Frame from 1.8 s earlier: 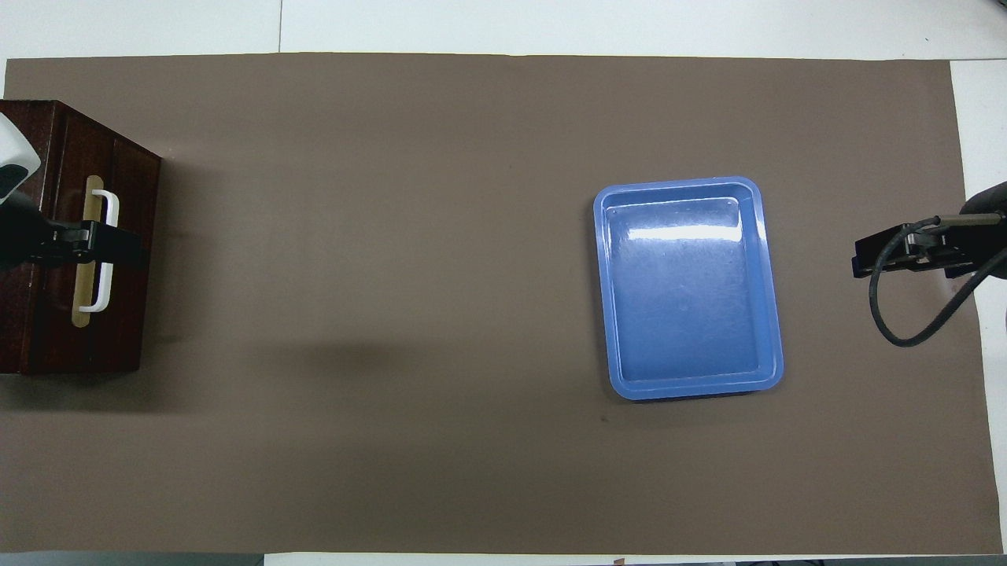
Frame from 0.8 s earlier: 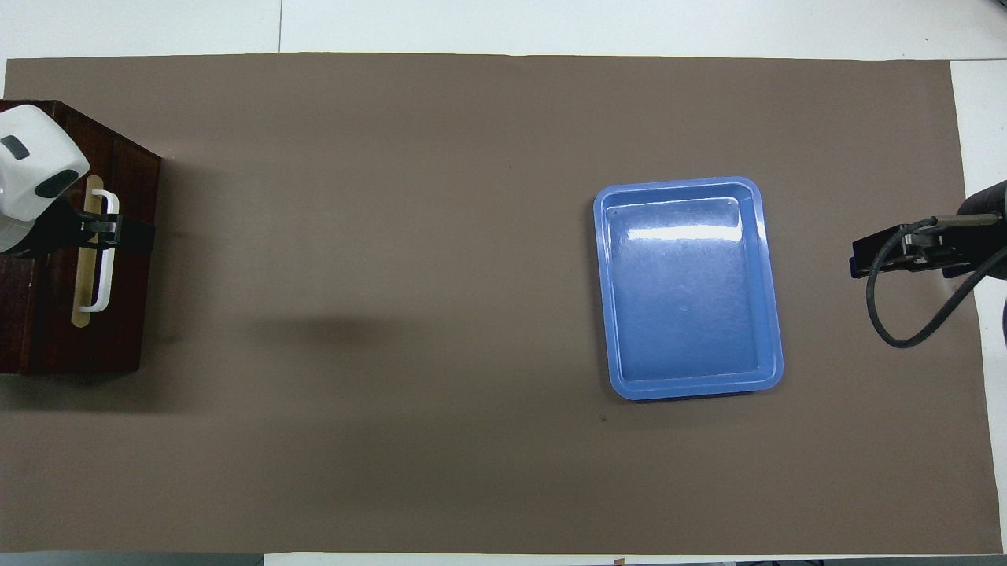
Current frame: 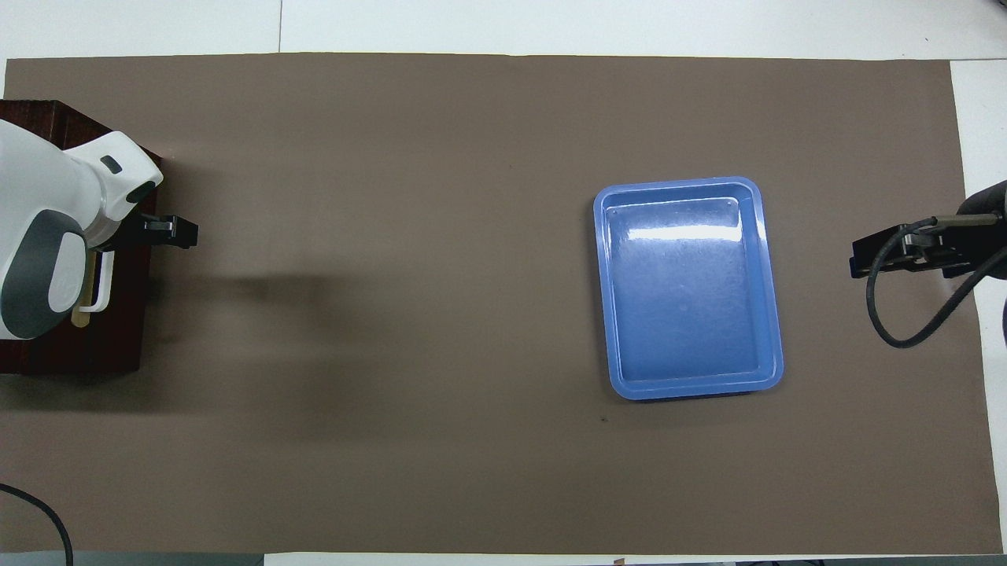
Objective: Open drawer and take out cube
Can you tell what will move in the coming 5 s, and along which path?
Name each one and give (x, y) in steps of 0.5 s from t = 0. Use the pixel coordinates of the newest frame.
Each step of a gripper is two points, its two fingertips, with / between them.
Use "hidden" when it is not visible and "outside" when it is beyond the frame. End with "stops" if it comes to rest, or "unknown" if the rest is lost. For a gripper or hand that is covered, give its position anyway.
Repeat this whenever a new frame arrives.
wooden drawer with white handle: (72, 244) (72, 244) (72, 244) (79, 243) (98, 241) (114, 240) stops
robot's left gripper: (178, 239)/(109, 236) (163, 242)/(92, 237) (175, 250)/(106, 245) (205, 249)/(138, 240) (242, 252)/(177, 238) (274, 256)/(211, 240) (276, 241)/(207, 228) (168, 197)/(92, 213) (110, 202)/(62, 261) (119, 221)/(100, 289) (129, 217)/(121, 283)

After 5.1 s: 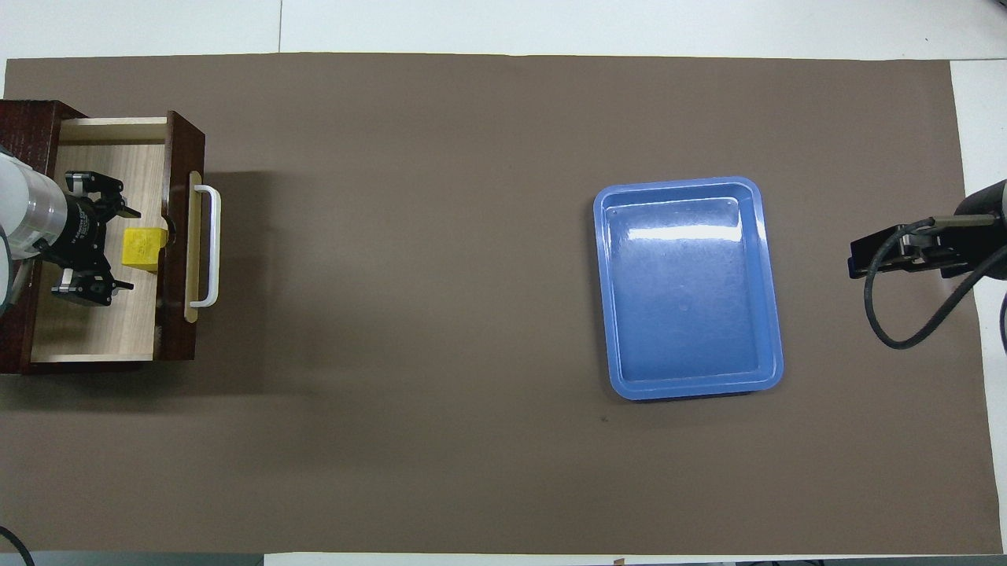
yellow cube: (143, 248) (143, 248) (143, 248) (143, 247) (124, 231) (100, 213) (215, 229) (302, 246) (382, 275) (411, 282) (415, 283)
robot's left gripper: (131, 216)/(125, 281) (146, 213)/(141, 277) (144, 215)/(141, 277) (149, 224)/(146, 273) (121, 210)/(118, 249) (93, 187)/(87, 230) (184, 197)/(179, 240) (326, 233)/(329, 276) (396, 260)/(401, 301) (404, 260)/(409, 302) (404, 259)/(410, 301)
robot's right gripper: (942, 267)/(855, 267) (942, 267)/(855, 267) (941, 267)/(855, 267) (939, 269)/(853, 265) (900, 283)/(816, 268) (826, 303)/(756, 263) (690, 311)/(649, 245) (581, 285)/(567, 217) (493, 288)/(483, 225) (468, 283)/(457, 216) (459, 297)/(449, 229)

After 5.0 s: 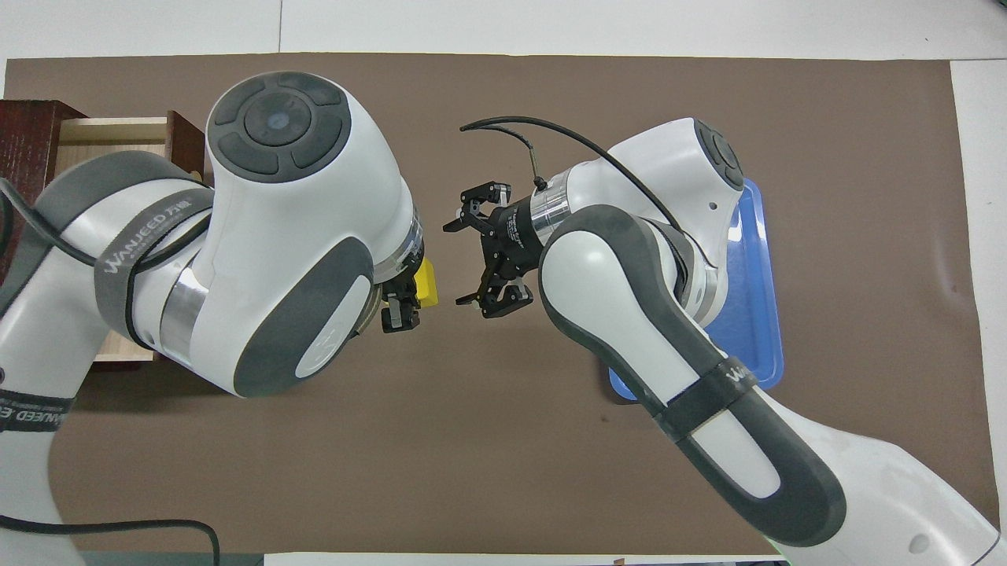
yellow cube: (415, 283) (415, 283) (415, 283) (415, 283) (421, 284) (424, 285) (425, 283) (431, 274) (451, 263) (589, 209) (622, 208)
robot's left gripper: (404, 259)/(410, 301) (405, 258)/(410, 300) (404, 258)/(409, 300) (405, 259)/(410, 301) (408, 264)/(413, 306) (411, 265)/(416, 306) (411, 262)/(416, 304) (390, 229)/(402, 304) (350, 214)/(352, 290) (257, 219)/(246, 287) (216, 213)/(200, 276)
robot's right gripper: (457, 296)/(448, 228) (451, 305)/(445, 234) (426, 331)/(416, 259) (420, 335)/(410, 264) (419, 321)/(413, 268) (421, 313)/(417, 271) (421, 311)/(417, 268) (435, 300)/(432, 258) (508, 257)/(508, 217) (587, 231)/(586, 194) (640, 228)/(637, 194)

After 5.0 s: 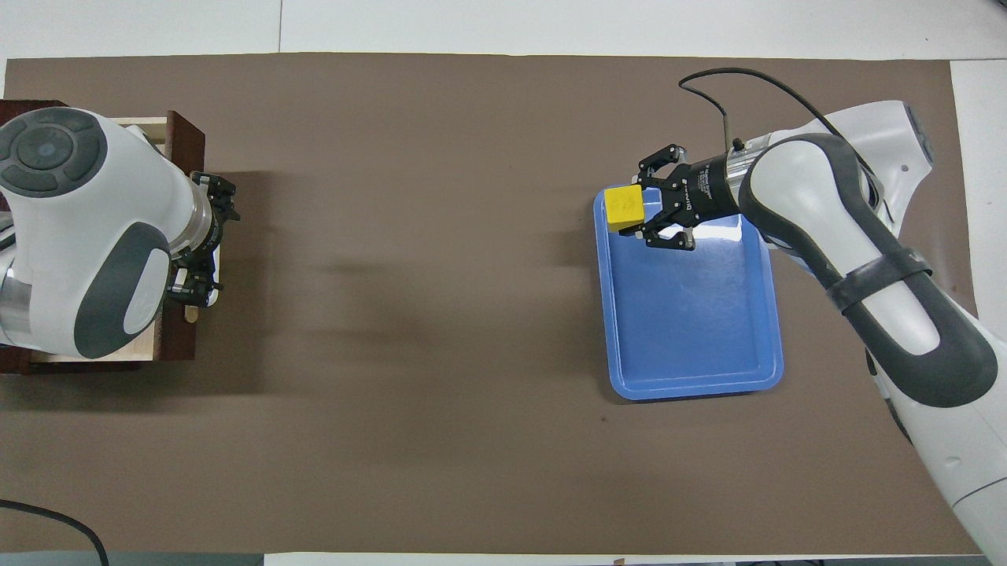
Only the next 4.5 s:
wooden drawer with white handle: (120, 239) (114, 241) (90, 242) (75, 244) stops
yellow cube: (625, 208) (636, 237) (636, 249) stops
robot's left gripper: (214, 212)/(198, 275) (192, 203)/(177, 266) (133, 197)/(118, 260) (95, 197)/(80, 261) (85, 198)/(71, 262) (88, 196)/(70, 260) (165, 186)/(126, 245) (175, 213)/(103, 244) (134, 239)/(53, 254) (142, 252)/(60, 263)
robot's right gripper: (641, 228)/(638, 194) (634, 256)/(628, 224) (634, 266)/(628, 235) (638, 271)/(632, 239) (642, 275)/(634, 233) (649, 272)/(638, 218) (720, 251)/(695, 192) (824, 258)/(764, 223) (931, 283)/(847, 272) (962, 298)/(874, 296)

